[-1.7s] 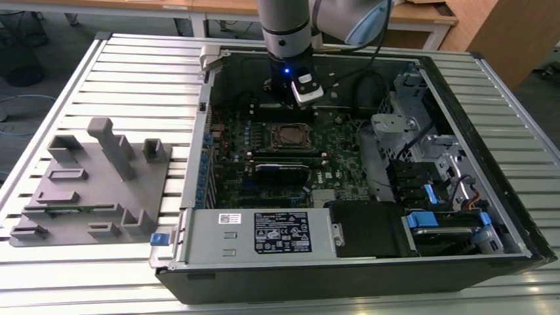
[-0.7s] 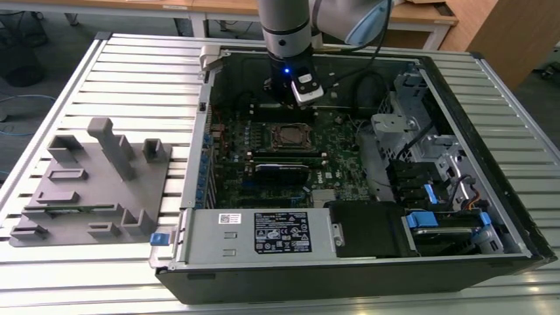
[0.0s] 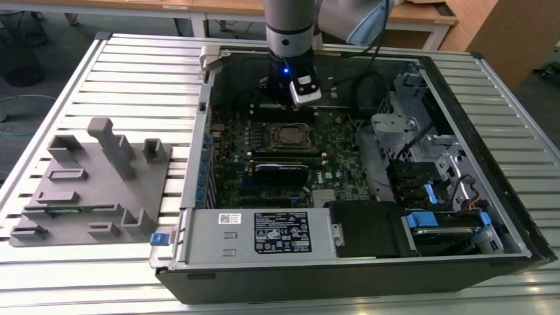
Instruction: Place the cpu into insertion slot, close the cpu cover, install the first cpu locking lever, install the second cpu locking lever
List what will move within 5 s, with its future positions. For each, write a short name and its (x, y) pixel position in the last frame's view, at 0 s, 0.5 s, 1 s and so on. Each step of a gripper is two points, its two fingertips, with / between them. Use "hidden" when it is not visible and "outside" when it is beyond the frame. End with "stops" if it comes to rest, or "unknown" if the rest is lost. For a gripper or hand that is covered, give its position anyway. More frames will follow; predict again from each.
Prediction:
gripper: (291, 123)/(291, 123) (290, 123)/(290, 123) (290, 123)/(290, 123) (289, 122)/(289, 122) (289, 122)/(289, 122) (290, 122)/(289, 122) (290, 124)/(290, 124) (291, 129)/(291, 129) (291, 131)/(291, 131) (292, 135)/(291, 135) (292, 139)/(292, 139)

